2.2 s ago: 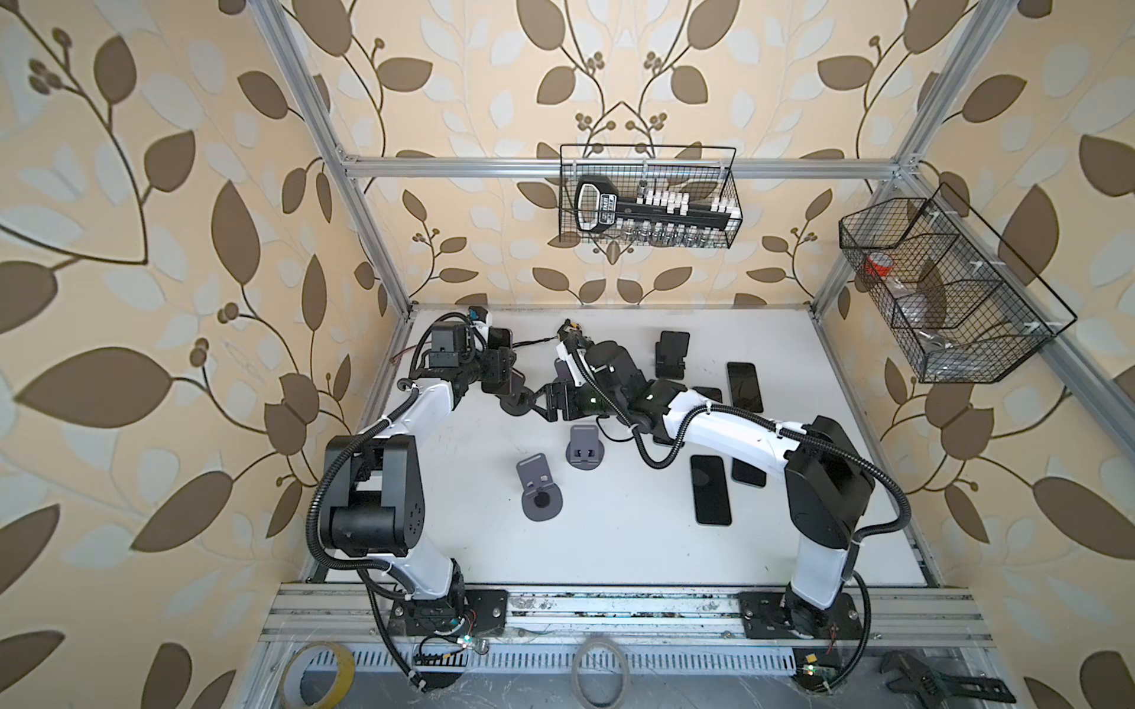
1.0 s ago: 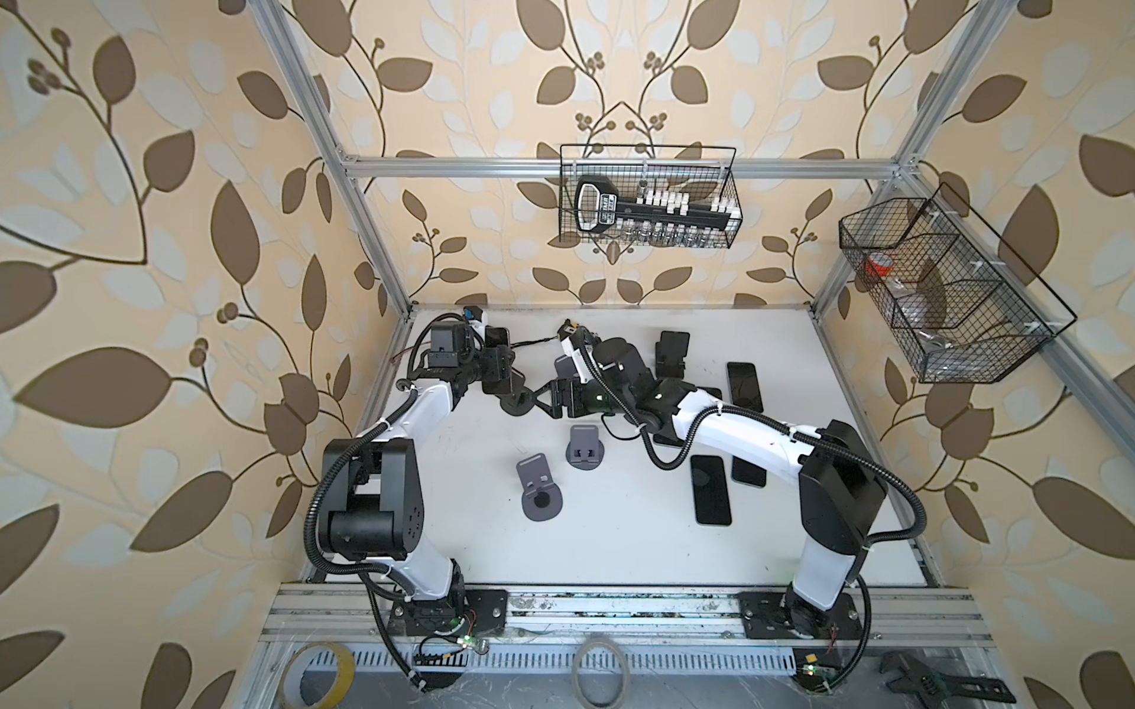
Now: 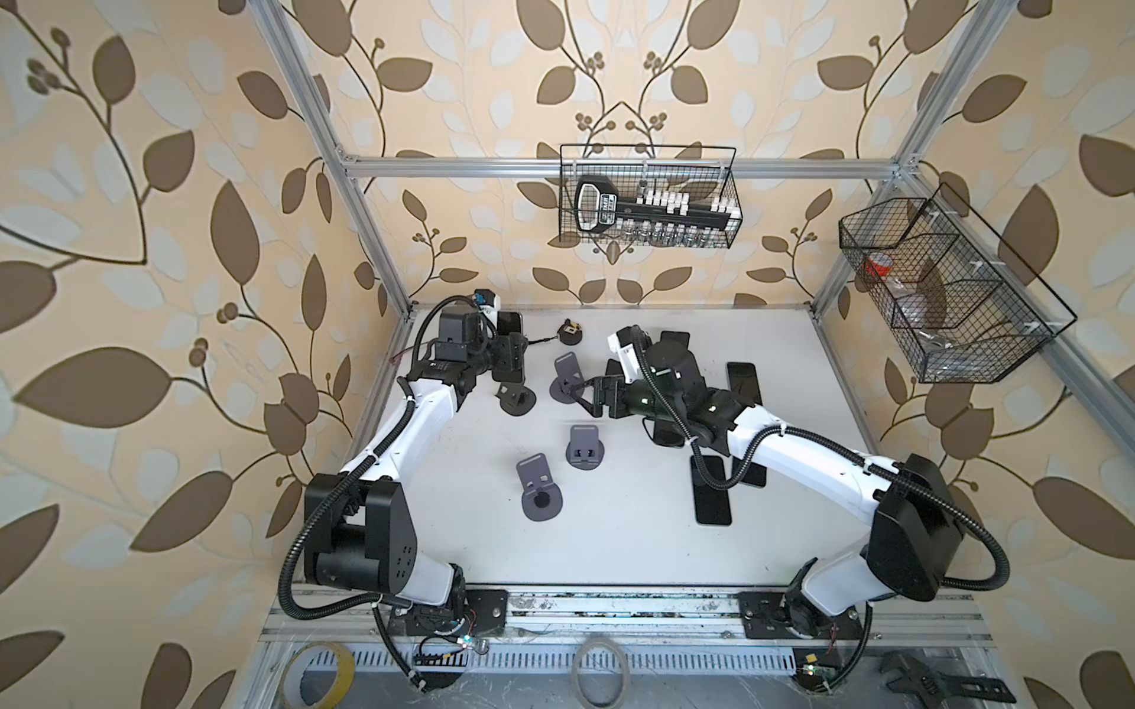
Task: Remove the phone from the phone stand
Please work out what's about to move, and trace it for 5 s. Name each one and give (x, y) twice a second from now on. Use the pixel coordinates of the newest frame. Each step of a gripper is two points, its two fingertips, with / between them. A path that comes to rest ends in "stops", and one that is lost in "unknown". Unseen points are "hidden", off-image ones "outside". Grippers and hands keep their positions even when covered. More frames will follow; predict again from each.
black smartphone: (509, 346) (542, 358) (577, 379) (607, 404) (628, 434) (635, 467) (638, 487) (636, 492) stops
robot's left gripper: (495, 341)/(525, 342) (528, 346)/(559, 350) (563, 368)/(594, 378) (593, 395)/(624, 408) (620, 420)/(651, 435) (631, 455)/(661, 470) (630, 474)/(661, 488) (628, 481)/(658, 494) (623, 488)/(654, 501) stops
robot's right gripper: (571, 392)/(600, 388) (594, 398)/(624, 395) (612, 409)/(642, 404) (628, 443)/(654, 430) (653, 471)/(682, 460) (669, 485)/(701, 483) (672, 494)/(704, 497) stops

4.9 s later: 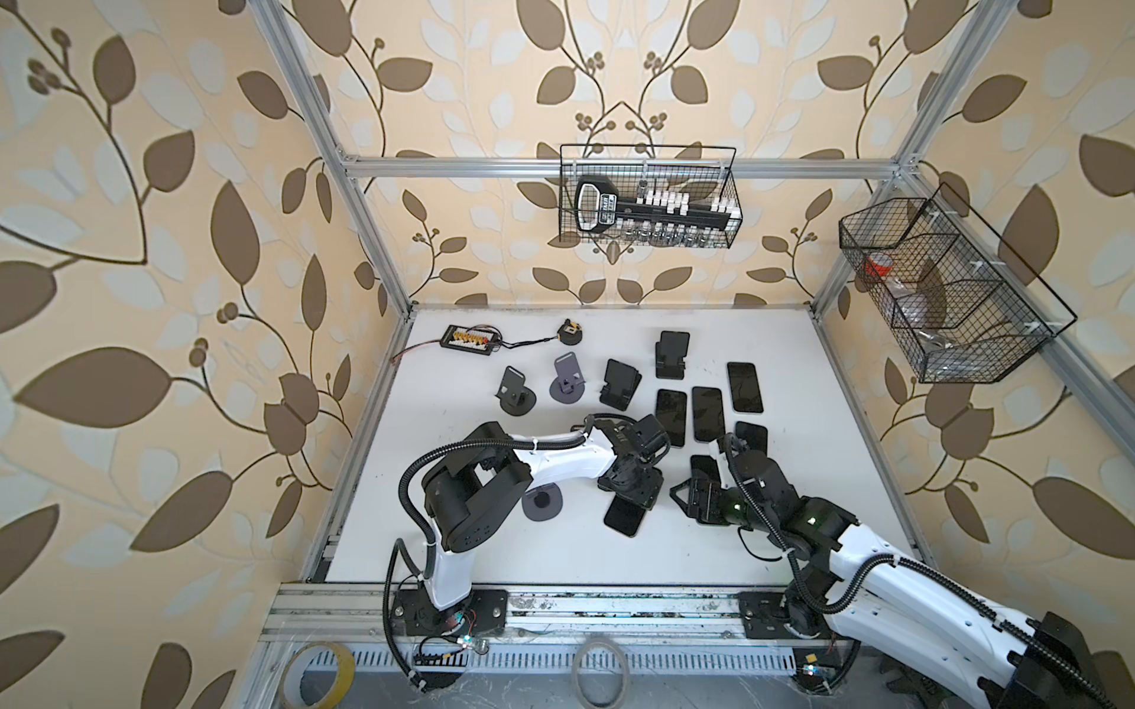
robot's right gripper: (672, 493)/(704, 498) (671, 494)/(704, 498) (672, 489)/(705, 494) (675, 474)/(708, 477) stops

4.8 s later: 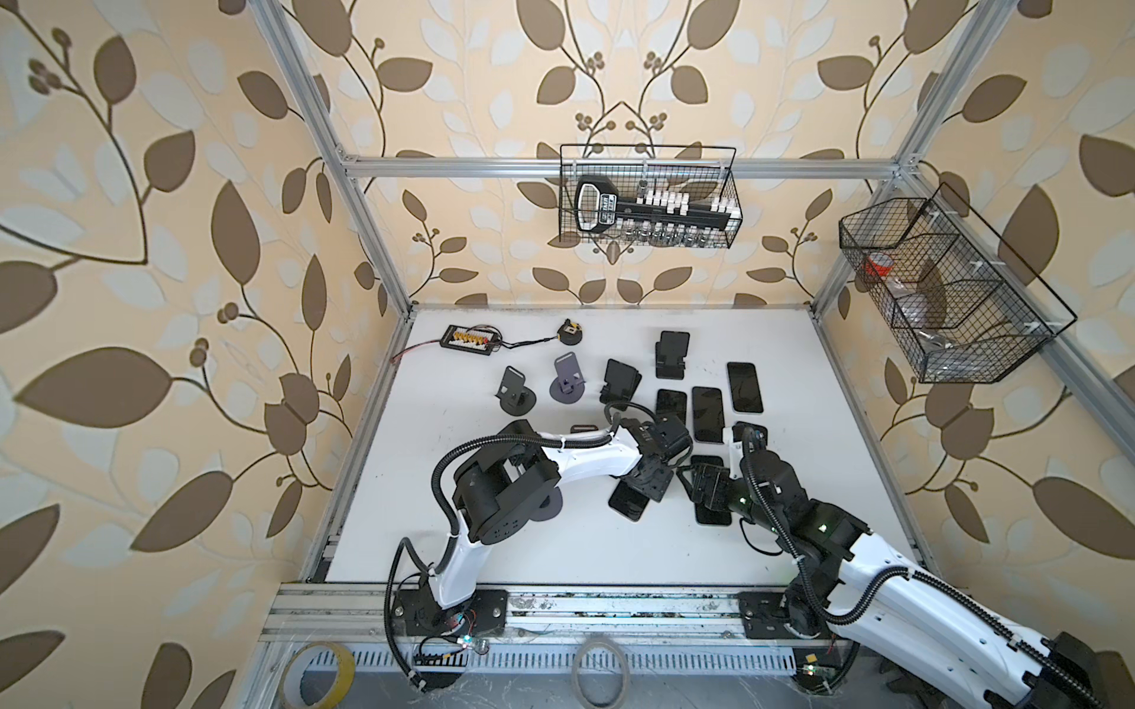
robot's left gripper: (626, 473)/(655, 489) (626, 473)/(655, 489) (626, 473)/(655, 488) (623, 473)/(655, 491) (619, 466)/(654, 486) (569, 356)/(615, 367) (446, 388)/(494, 380) (436, 423)/(481, 415) (451, 423)/(493, 417) stops
robot's right gripper: (678, 471)/(711, 477) (679, 471)/(711, 477) (678, 472)/(711, 477) (676, 474)/(710, 479) (671, 459)/(703, 465) (657, 365)/(694, 369) (747, 382)/(791, 396) (751, 398)/(797, 408) stops

